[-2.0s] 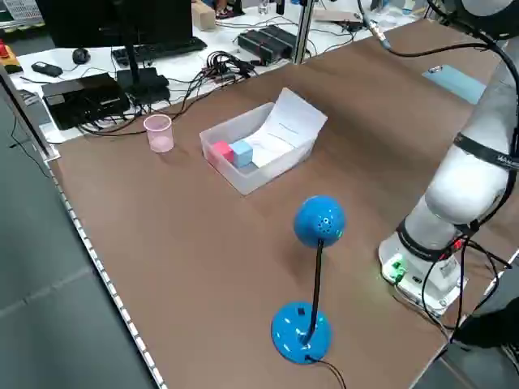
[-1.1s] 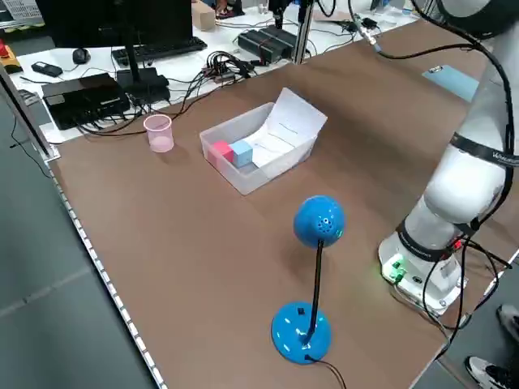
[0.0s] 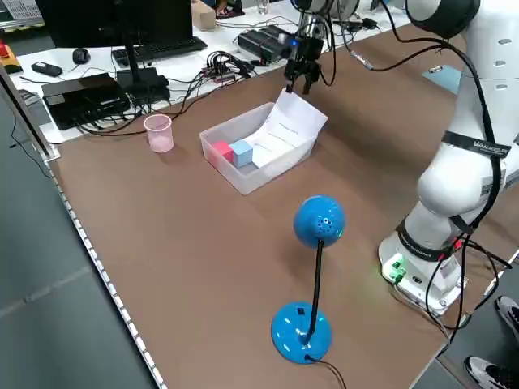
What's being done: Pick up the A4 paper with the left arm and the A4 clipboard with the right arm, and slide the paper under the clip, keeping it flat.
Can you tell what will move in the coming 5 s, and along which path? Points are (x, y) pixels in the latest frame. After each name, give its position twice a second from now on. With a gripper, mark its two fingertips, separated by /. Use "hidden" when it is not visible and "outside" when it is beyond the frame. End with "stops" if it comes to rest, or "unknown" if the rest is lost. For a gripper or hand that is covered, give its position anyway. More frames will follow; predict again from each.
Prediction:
white A4 paper sheet: (285, 129) (284, 129) (284, 130) (284, 130) (284, 130) (284, 120) (289, 99) (300, 83) (311, 66) (311, 49) (308, 49)
robot's left gripper: (305, 94)/(289, 92) (306, 103)/(291, 102) (306, 105)/(292, 105) (305, 111)/(292, 110) (299, 115)/(294, 114) (296, 108)/(296, 108) (297, 65)/(297, 65) (306, 44)/(306, 45) (316, 37)/(316, 37) (321, 21)/(321, 22) (313, 16)/(313, 16)
robot's right gripper: outside outside (470, 8)/(453, 7) (454, 42)/(437, 37) (443, 60)/(428, 54) (441, 70)/(426, 65) (443, 70)/(429, 66) (441, 70)/(428, 66) (441, 70)/(428, 66) (439, 71)/(428, 67) (436, 69)/(430, 67)

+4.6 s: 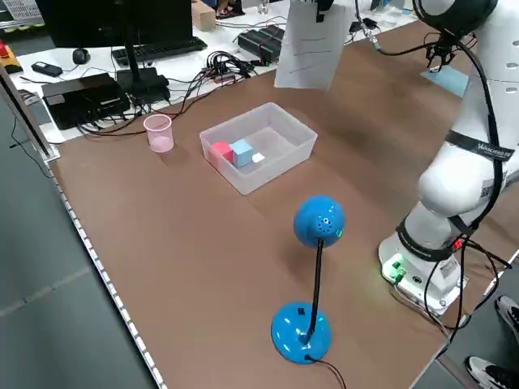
light blue clipboard: (463, 86) (463, 85) (462, 85) (460, 84) (451, 81) (441, 78) (432, 75) (411, 88) (395, 98) (386, 103) (377, 109)
robot's right gripper: (438, 71)/(428, 67) (435, 69)/(430, 67) (435, 69)/(430, 67) (434, 68)/(429, 66) (435, 65)/(430, 64) (432, 62)/(427, 60) (416, 55)/(411, 53) (393, 65)/(389, 63) (372, 79)/(368, 76) (354, 86)/(354, 85) (353, 77)/(349, 74)

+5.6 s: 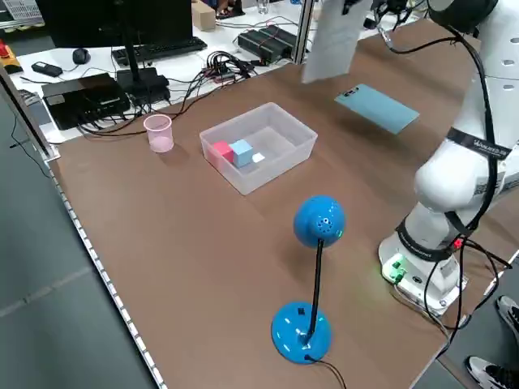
white A4 paper sheet: (336, 39) (356, 56) (377, 73) (366, 70) (348, 62) (355, 71) (362, 79) (373, 89) (381, 97) (378, 97) (376, 97)
robot's left gripper: (344, 12)/(345, 12) (377, 25)/(378, 25) (393, 47)/(393, 47) (381, 37)/(382, 37) (364, 37)/(364, 37) (373, 43)/(373, 44) (382, 65)/(382, 66) (393, 76)/(393, 76) (410, 89)/(411, 89) (405, 91)/(406, 91) (400, 89)/(400, 89)
robot's right gripper: (393, 30)/(378, 25) (432, 1)/outside outside outside outside outside outside stops

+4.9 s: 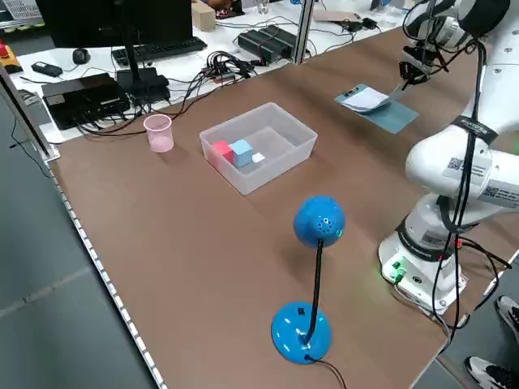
white A4 paper sheet: (376, 97) (375, 97) (374, 97) (374, 98) (375, 98) (380, 108) stops
robot's left gripper: (401, 89)/(402, 89) (398, 86)/(398, 87) (396, 86)/(396, 86) (396, 88)/(396, 88) (394, 83)/(400, 89) (401, 56)/(417, 71) (384, 34)/(398, 50) (352, 27)/(365, 42) (320, 16)/(328, 30) (298, 26)/(291, 38) (313, 3)/(293, 12)

